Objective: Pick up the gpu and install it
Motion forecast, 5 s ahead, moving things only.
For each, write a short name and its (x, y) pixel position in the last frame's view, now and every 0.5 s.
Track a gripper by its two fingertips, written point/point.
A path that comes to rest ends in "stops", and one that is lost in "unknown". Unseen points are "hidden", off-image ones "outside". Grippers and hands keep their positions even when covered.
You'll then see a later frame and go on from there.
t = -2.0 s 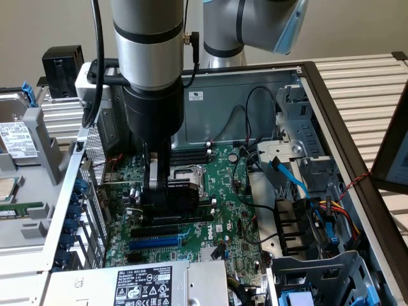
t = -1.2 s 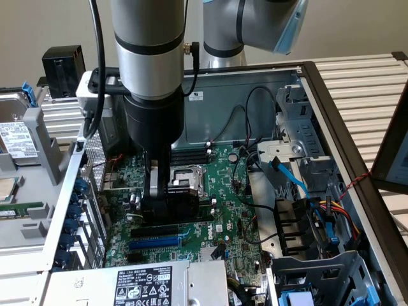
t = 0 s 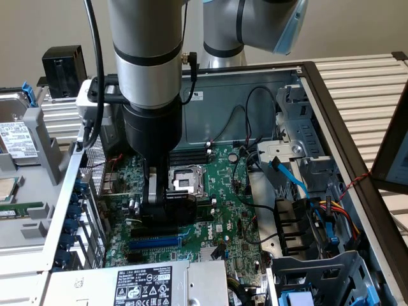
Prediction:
graphics card: (150, 210) (150, 211) (149, 212) (148, 212) (148, 213) (147, 215) (147, 215) stops
gripper: (172, 218)/(170, 228) (173, 220)/(171, 229) (172, 220)/(170, 229) (170, 220)/(168, 230) (170, 222)/(168, 232) (169, 223)/(167, 232) (169, 224)/(167, 234) (169, 224)/(167, 234) (170, 225)/(168, 234) stops

